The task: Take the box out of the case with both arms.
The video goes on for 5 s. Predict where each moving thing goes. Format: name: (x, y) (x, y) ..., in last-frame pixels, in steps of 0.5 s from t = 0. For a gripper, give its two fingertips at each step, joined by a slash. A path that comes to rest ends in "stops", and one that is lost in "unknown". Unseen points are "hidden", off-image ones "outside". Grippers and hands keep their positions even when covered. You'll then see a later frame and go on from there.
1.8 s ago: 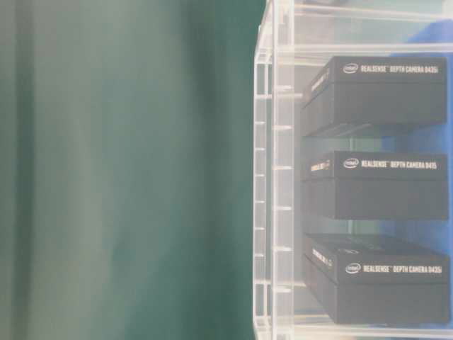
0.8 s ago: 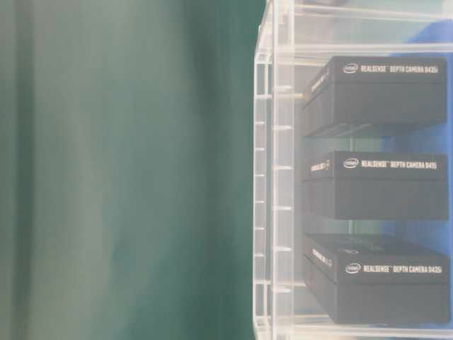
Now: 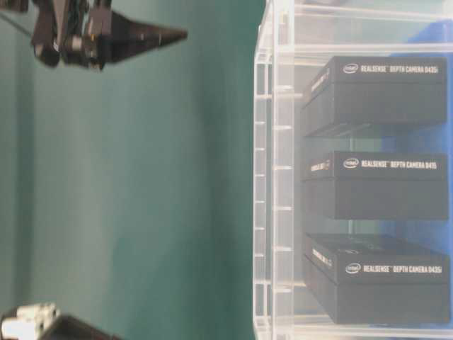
left gripper: (142, 339)/(149, 339) (152, 280)/(159, 327) (160, 244)/(166, 310) (163, 236)/(169, 301) (163, 235)/(170, 300) (164, 236)/(170, 301) (164, 236)/(170, 301) (164, 237)/(171, 302) (174, 239)/(179, 303) (216, 246)/(218, 311) (266, 247)/(268, 317)
right gripper: (187, 34)/(196, 0) (187, 96)/(196, 44) (188, 127)/(197, 69) (189, 133)/(198, 75) (188, 135)/(198, 77) (189, 136)/(199, 77) (189, 136)/(199, 78) (190, 136)/(200, 78) (195, 136)/(204, 77) (222, 134)/(229, 75) (263, 132)/(270, 72)

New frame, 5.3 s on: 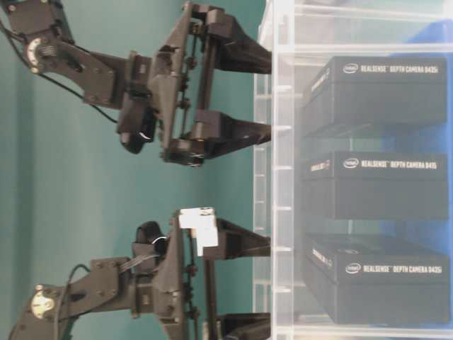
black RealSense D435i box: (375, 95) (375, 97) (374, 102) (374, 103) (374, 100) (374, 98) (356, 98) (309, 96) (234, 98) (181, 99) (160, 100)
black RealSense D435i box: (377, 278) (377, 277) (377, 276) (377, 278) (377, 281) (377, 281) (374, 284) (366, 292) (253, 277) (177, 269) (152, 268)
left gripper: (296, 248)/(297, 320) (316, 236)/(320, 303) (317, 234)/(322, 299) (318, 238)/(322, 300) (319, 242)/(323, 300) (319, 243)/(323, 301) (315, 245)/(318, 304) (305, 249)/(306, 312) (199, 239)/(200, 300) (127, 233)/(128, 295) (104, 233)/(102, 296)
right gripper: (287, 131)/(294, 71) (311, 135)/(315, 77) (314, 143)/(318, 84) (314, 146)/(319, 86) (317, 139)/(321, 80) (319, 135)/(321, 76) (304, 134)/(307, 76) (266, 130)/(268, 74) (193, 132)/(193, 74) (142, 132)/(140, 74) (121, 132)/(118, 73)

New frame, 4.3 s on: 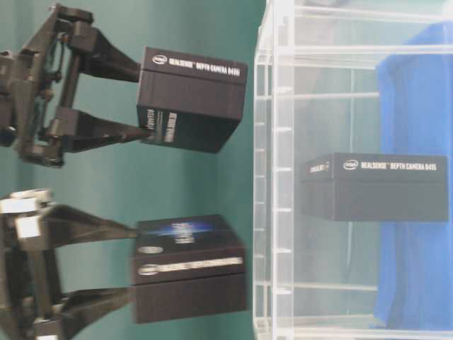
black RealSense D435i box: (190, 99) (169, 100) (147, 101) (126, 101) (125, 101) (125, 101) (125, 101) (119, 90) (97, 69) (71, 45) (56, 28)
black RealSense D435i box: (188, 269) (162, 268) (137, 267) (111, 266) (111, 266) (111, 266) (111, 266) (104, 265) (87, 276) (69, 295) (62, 309)
left gripper: (137, 233)/(138, 294) (114, 233)/(113, 295) (90, 233)/(88, 297) (67, 233)/(63, 298) (67, 233)/(62, 298) (67, 233)/(62, 298) (67, 233)/(62, 298) (57, 231)/(50, 299) (29, 238)/(23, 317) (0, 251)/(0, 339) outside
right gripper: (151, 132)/(149, 74) (130, 132)/(127, 74) (109, 132)/(105, 73) (89, 132)/(84, 72) (88, 132)/(84, 72) (88, 132)/(84, 72) (88, 131)/(84, 72) (83, 126)/(72, 63) (51, 109)/(36, 32) (13, 92)/(0, 0) outside

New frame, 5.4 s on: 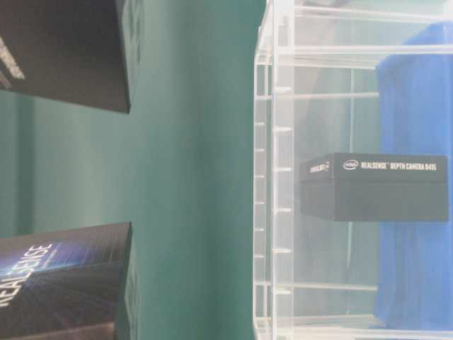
black RealSense D435i box: (55, 25) (59, 25) (63, 25) (88, 32) (308, 40) (419, 55) (432, 74) (445, 92) (447, 97) stops
black RealSense D435i box: (55, 312) (63, 314) (70, 316) (115, 319) (336, 323) (434, 327) (440, 325) (446, 323) stops
left gripper: outside outside outside (24, 280)/(0, 339) (253, 296)/(245, 339) (402, 321)/(404, 339) (419, 317)/(423, 339) (437, 313)/(442, 339) (374, 303)/(377, 339) (292, 293)/(290, 339) (109, 290)/(90, 339)
right gripper: outside outside outside (11, 44)/(0, 0) (261, 59)/(257, 0) (414, 67)/(417, 0) (430, 76)/(433, 0) (447, 85)/(450, 0) (376, 80)/(377, 0) (283, 70)/(283, 0) (127, 58)/(114, 0)

